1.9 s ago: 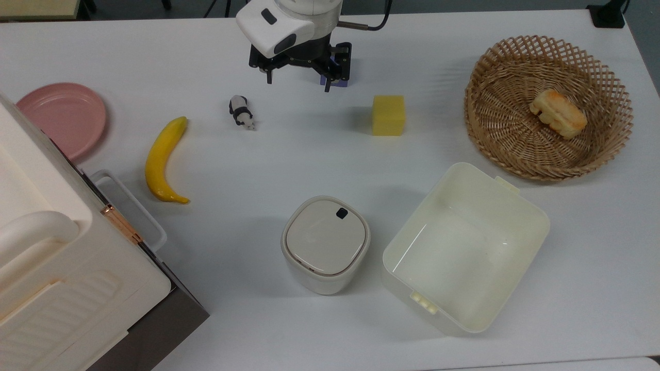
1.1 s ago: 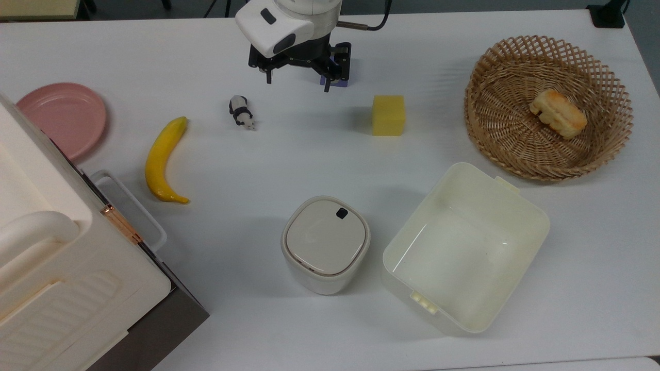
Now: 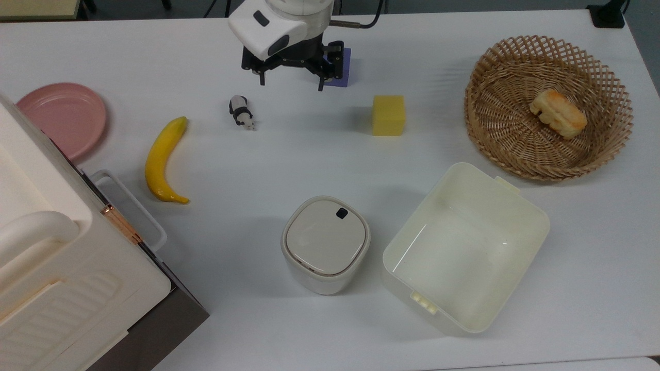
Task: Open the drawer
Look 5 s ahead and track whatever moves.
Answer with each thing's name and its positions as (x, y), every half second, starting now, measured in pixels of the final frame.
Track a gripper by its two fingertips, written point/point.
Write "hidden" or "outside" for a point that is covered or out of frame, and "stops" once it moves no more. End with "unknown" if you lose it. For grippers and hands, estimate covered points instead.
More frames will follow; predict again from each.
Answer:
gripper: (265, 81)/(318, 86) (229, 89)/(282, 86) (157, 116)/(214, 113) (107, 163)/(162, 165) (93, 175)/(148, 178) (111, 187)/(167, 184) (119, 194)/(168, 189) (112, 203)/(154, 197) (133, 211)/(166, 205) (143, 213)/(167, 208) (143, 213)/(162, 209)

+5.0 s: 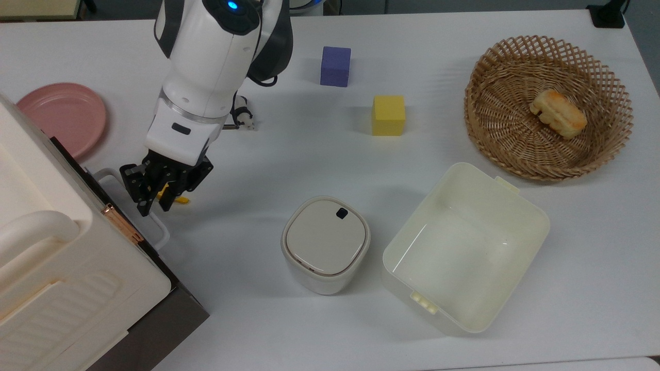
wooden drawer with white handle: (73, 242) (73, 242) (75, 241) (81, 236) (96, 226) (121, 212) (151, 196) (158, 192) (166, 189) stops
gripper: (143, 213)/(164, 208) (134, 210)/(149, 207) (131, 213)/(145, 210) (139, 212)/(150, 210) (159, 200)/(168, 198) (183, 187)/(191, 185) (227, 172)/(235, 169) (233, 170)/(241, 167) (245, 164)/(264, 159) (254, 144)/(305, 142) (285, 115)/(336, 127)

